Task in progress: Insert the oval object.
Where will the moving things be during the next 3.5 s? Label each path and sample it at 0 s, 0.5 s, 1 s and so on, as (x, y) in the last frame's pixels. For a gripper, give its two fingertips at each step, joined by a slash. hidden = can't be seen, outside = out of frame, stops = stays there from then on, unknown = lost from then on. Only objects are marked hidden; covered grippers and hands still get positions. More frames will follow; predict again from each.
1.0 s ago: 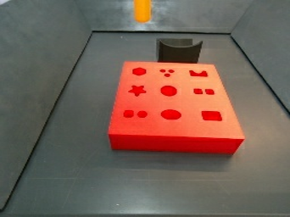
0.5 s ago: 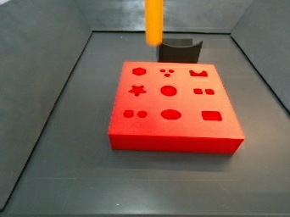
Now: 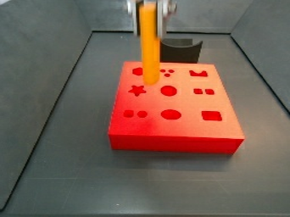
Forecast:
orange oval peg: (150, 44) (148, 77) (162, 79) (176, 82) (177, 85) hidden hidden hidden
robot gripper: (138, 36)/(159, 38) (137, 70)/(156, 75) (154, 71)/(169, 78) (170, 72)/(183, 81) (174, 75)/(181, 85) (174, 83)/(178, 94) (174, 95)/(177, 106) (174, 104)/(175, 116)

